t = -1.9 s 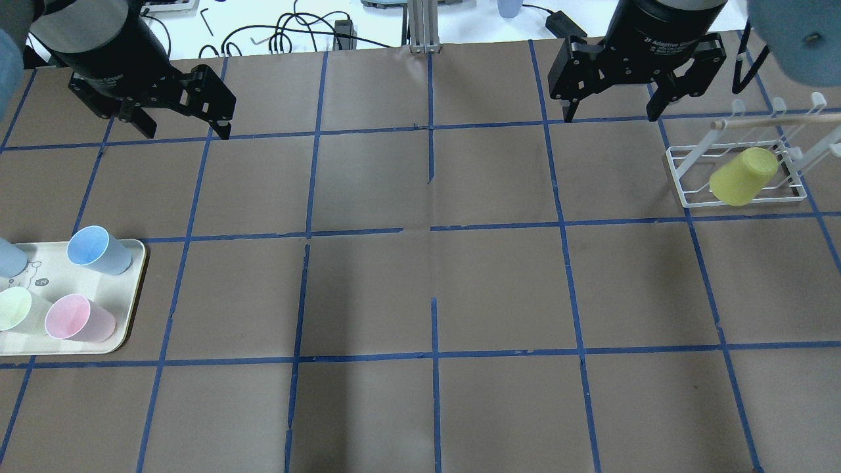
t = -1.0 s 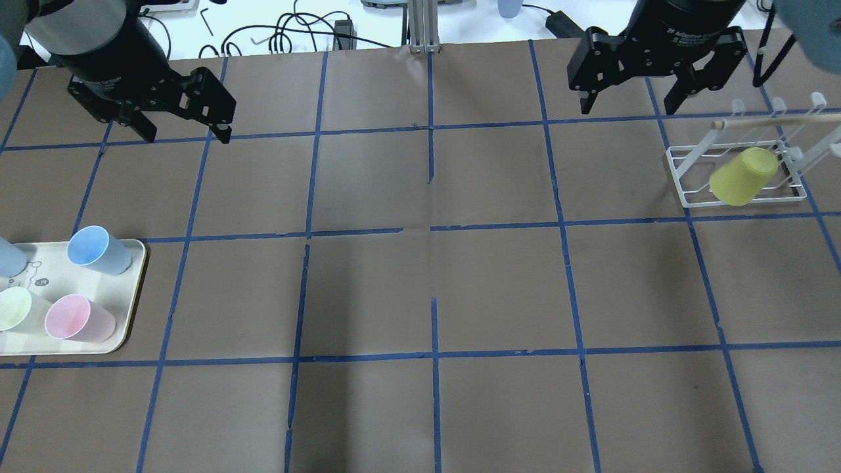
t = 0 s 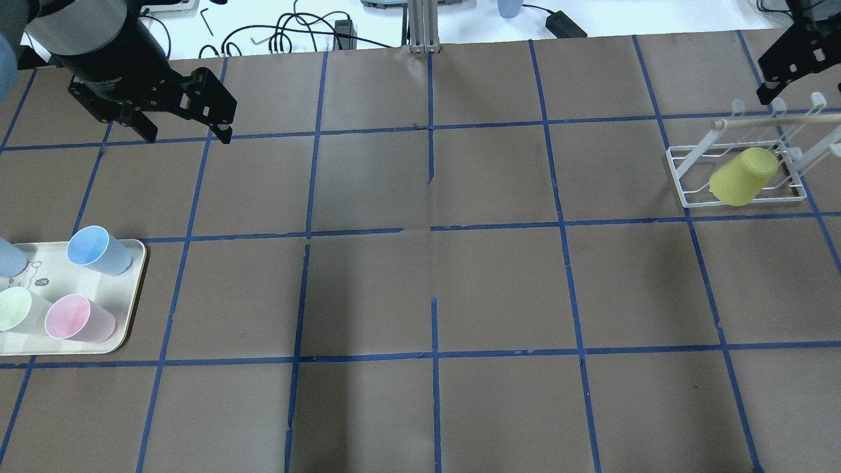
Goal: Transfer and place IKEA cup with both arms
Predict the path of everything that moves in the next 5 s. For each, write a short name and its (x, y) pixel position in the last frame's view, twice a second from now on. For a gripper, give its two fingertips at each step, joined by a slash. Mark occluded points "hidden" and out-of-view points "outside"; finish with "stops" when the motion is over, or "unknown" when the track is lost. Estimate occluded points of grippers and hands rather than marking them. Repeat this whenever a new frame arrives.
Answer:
yellow plastic cup: (744, 176) (744, 176) (744, 176) (744, 176) (744, 176) (744, 176) (741, 177) (741, 176) (749, 169) (776, 155) (783, 151)
robot's left gripper: (158, 137)/(226, 138) (158, 137)/(227, 138) (158, 137)/(227, 138) (159, 137)/(227, 138) (159, 137)/(227, 138) (159, 137)/(227, 138) (159, 136)/(227, 137) (159, 136)/(227, 137) (159, 135)/(228, 136) (161, 134)/(230, 135) (181, 128)/(246, 123)
robot's right gripper: (761, 97)/(836, 93) (770, 110)/(833, 107) (746, 136)/(802, 131) (739, 155)/(792, 150) (731, 167)/(782, 162) (726, 171)/(777, 166) (727, 172)/(773, 167) (731, 172)/(766, 168) (739, 163)/(776, 160) (765, 147)/(805, 143) (771, 143)/(817, 139)

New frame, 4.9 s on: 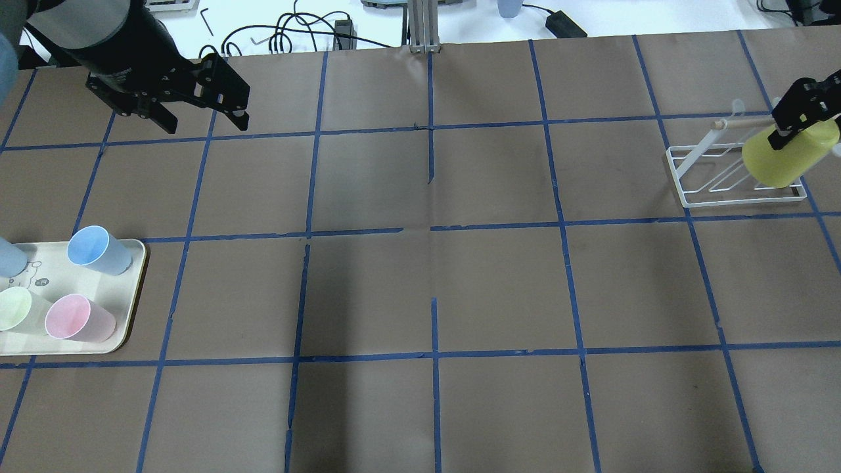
yellow plastic cup: (790, 151) (731, 150) (642, 154) (556, 163) (489, 136) (440, 107) (430, 83) (426, 85) (416, 93) (409, 100) (409, 100)
robot's left gripper: (178, 128)/(244, 124) (187, 138)/(245, 120) (237, 145)/(270, 102) (279, 140)/(287, 85) (332, 131)/(323, 73) (354, 143)/(333, 90) (393, 150)/(370, 98) (409, 150)/(386, 98) (412, 142)/(387, 88) (425, 142)/(405, 95) (428, 133)/(415, 100)
robot's right gripper: (774, 143)/(820, 139) (716, 141)/(767, 140) (621, 145)/(671, 146) (542, 144)/(586, 160) (471, 124)/(505, 162) (436, 67)/(458, 123) (434, 48)/(453, 108) (431, 51)/(450, 110) (415, 63)/(437, 121) stops

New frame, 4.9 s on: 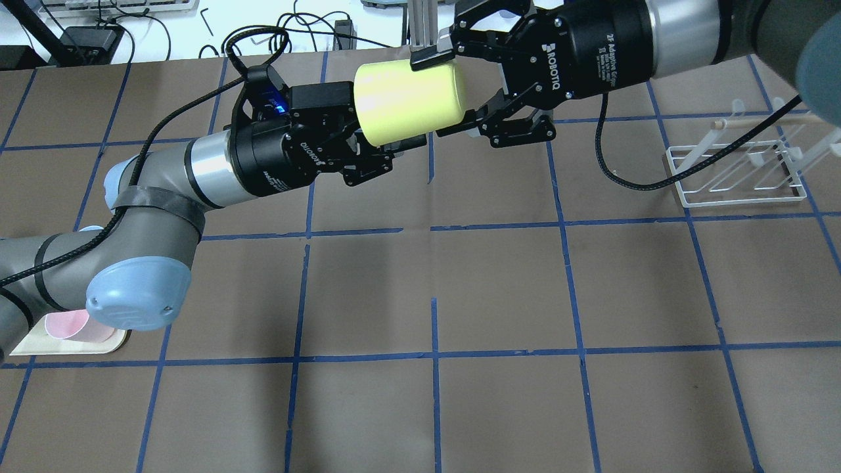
yellow plastic cup: (409, 100) (409, 98) (408, 97) (406, 96) (405, 104) (387, 129) (310, 154) (214, 175) (117, 194) (59, 211) (41, 226)
robot's left gripper: (428, 134)/(414, 100) (428, 129)/(417, 101) (426, 117)/(424, 112) (426, 115)/(425, 112) (425, 120)/(424, 118) (397, 147)/(397, 145) (310, 171)/(311, 169) (212, 203)/(213, 203) (111, 210)/(113, 210) (18, 214)/(20, 214) outside
robot's right gripper: (411, 67)/(434, 125) (411, 66)/(434, 124) (411, 65)/(433, 123) (415, 41)/(445, 126) (454, 17)/(483, 101) (532, 60)/(578, 118) (591, 117)/(656, 144) (557, 136)/(627, 140) (549, 114)/(619, 113) (547, 124)/(617, 123) (556, 122)/(628, 121)

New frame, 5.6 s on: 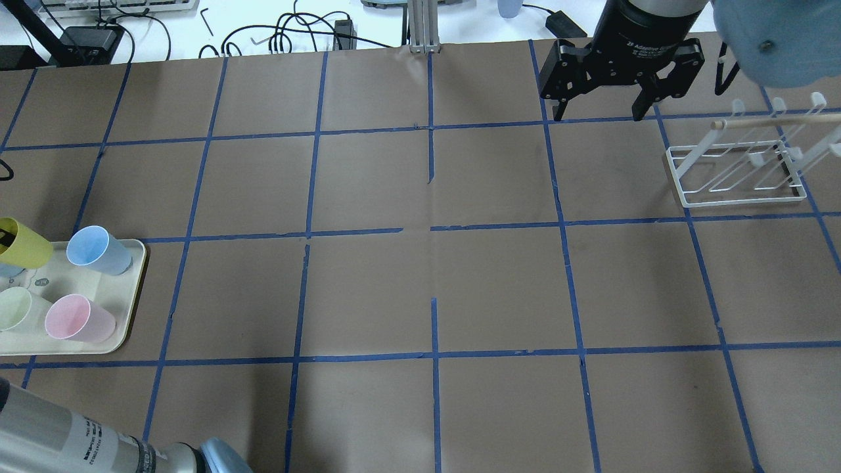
yellow plastic cup: (20, 244) (28, 249) (36, 254) stops
robot's left gripper: (10, 240)/(11, 241) (27, 248)/(28, 249) (34, 252)/(37, 255) (31, 251)/(45, 261) (20, 244)/(35, 255) (1, 225)/(20, 238) (36, 175)/(67, 187) (119, 138)/(172, 144) (173, 138)/(235, 141) (170, 142)/(236, 139) (164, 143)/(232, 140)

